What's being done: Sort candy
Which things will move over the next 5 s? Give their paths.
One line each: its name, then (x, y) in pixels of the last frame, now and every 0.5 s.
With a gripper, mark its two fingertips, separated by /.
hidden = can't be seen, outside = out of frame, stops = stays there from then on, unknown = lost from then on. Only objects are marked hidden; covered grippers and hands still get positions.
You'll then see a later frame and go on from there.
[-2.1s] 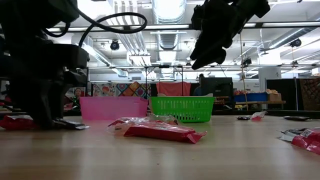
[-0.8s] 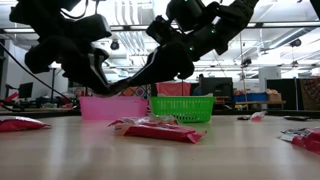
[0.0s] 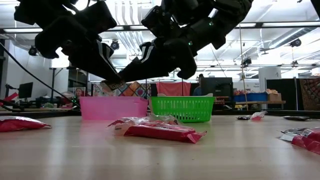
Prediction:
small black candy packet: (113, 84) (136, 83) (164, 92) (169, 103) (171, 104) hidden hidden hidden hidden hidden hidden
robot's left gripper: (119, 81)/(118, 81) (115, 82)/(113, 83) (112, 65)/(111, 65) (111, 64)/(110, 64) (106, 70)/(105, 70) (104, 74)/(103, 73) (77, 90)/(76, 88) (43, 105)/(44, 102) (35, 127)/(36, 128) (50, 116)/(50, 116) (40, 113)/(32, 114)
robot's right gripper: (127, 79)/(126, 79) (145, 80)/(145, 79) (181, 83)/(180, 83) (175, 100)/(174, 99) (185, 102)/(184, 100) (196, 90)/(195, 90) (195, 75)/(195, 76) (196, 74)/(195, 75) (196, 74)/(195, 75) (197, 75)/(195, 76) (197, 77)/(196, 78)

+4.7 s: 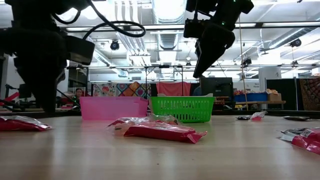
red candy packet: (21, 123) (21, 123) (30, 110) (39, 96) (91, 32) (126, 2) (143, 2) (154, 4) (157, 20) (163, 42) hidden
robot's left gripper: (48, 113)/(48, 113) (45, 111)/(32, 116) (32, 130)/(20, 136) (47, 107)/(46, 107) outside outside outside outside outside (137, 19)/(144, 17) (137, 23)/(144, 22)
robot's right gripper: (197, 76)/(196, 77) (198, 79)/(196, 80) (197, 79)/(196, 80) (195, 80)/(193, 81) (161, 43)/(159, 47) outside/(149, 3) outside/(148, 2) outside/(149, 2) (150, 13)/(150, 14) (171, 69)/(172, 69) (192, 86)/(195, 86)

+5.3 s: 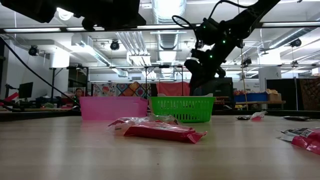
small red candy in clear wrapper: (258, 116) (258, 116) (258, 116) (258, 116) (260, 116) (273, 116) (275, 116) (275, 116) (274, 117) (270, 115) (248, 97)
robot's left gripper: (137, 25)/(144, 22) (132, 43)/(133, 41) (108, 51)/(109, 49) (105, 54)/(106, 53) (105, 54)/(106, 54) (102, 57)/(101, 56) (101, 58)/(102, 55) (101, 58)/(102, 55) (101, 59)/(101, 56) (102, 61)/(103, 59) (101, 64)/(102, 62)
robot's right gripper: (191, 86)/(196, 86) (183, 77)/(188, 84) (245, 90)/(250, 91) (255, 112)/(263, 110) (259, 117)/(260, 116) (255, 97)/(255, 97) (238, 85)/(238, 85) (274, 100)/(276, 99) (272, 116)/(279, 114) (271, 118)/(272, 118) (252, 97)/(252, 97)

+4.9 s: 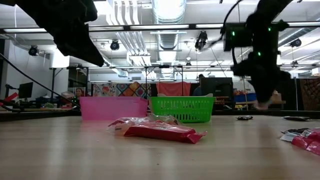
small red candy in clear wrapper: (262, 105) (189, 65) hidden hidden hidden hidden hidden hidden hidden hidden hidden
red candy packet: hidden hidden hidden hidden hidden hidden hidden hidden (61, 37) (115, 12) (137, 30)
robot's left gripper: (101, 64)/(102, 62) (102, 60)/(102, 58) (91, 38)/(91, 36) (76, 38)/(76, 34) (6, 76)/(9, 71) outside outside outside (83, 32)/(83, 32) outside (138, 17)/(138, 17)
robot's right gripper: (262, 105)/(262, 105) (182, 57)/(182, 57) (137, 62)/(137, 62) (134, 79)/(139, 81) (155, 61)/(157, 65) (180, 28)/(177, 38) (196, 22)/(190, 34) (208, 43)/(202, 51) (198, 56)/(191, 64) (144, 10)/(144, 25) (138, 26)/(141, 37)

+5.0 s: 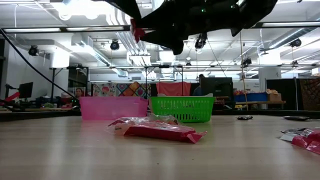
red candy packet: (137, 30) (144, 34) (150, 38) (169, 66) (181, 87) hidden hidden hidden hidden hidden hidden
robot's left gripper: (138, 17)/(138, 17) (146, 13)/(146, 13) (140, 11)/(144, 10) (122, 5)/(123, 5) (104, 40)/(105, 40) (94, 50)/(94, 48) (53, 55)/(55, 49) outside outside outside outside
robot's right gripper: (138, 26)/(141, 37) (139, 32)/(140, 36) (144, 41)/(145, 42) (166, 71)/(167, 71) (181, 84)/(183, 84) (176, 72)/(178, 73) (180, 61)/(180, 64) (184, 61)/(184, 65) (183, 66)/(183, 69) stops

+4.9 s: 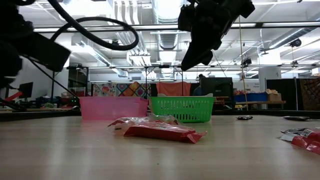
flat dark candy packet: hidden (1, 132) (1, 132) hidden (5, 127) (20, 109) hidden hidden hidden (145, 1) (154, 1)
robot's left gripper: outside (5, 121)/(5, 121) outside outside outside outside (82, 34)/(82, 34) outside outside outside outside
robot's right gripper: (184, 66)/(184, 69) (185, 65)/(184, 68) (185, 65)/(184, 68) (185, 65)/(184, 68) (184, 65)/(184, 68) (181, 62)/(180, 65) (178, 65)/(177, 68) (164, 13)/(161, 19) (170, 13)/(163, 25) outside/(157, 13) outside/(156, 5)

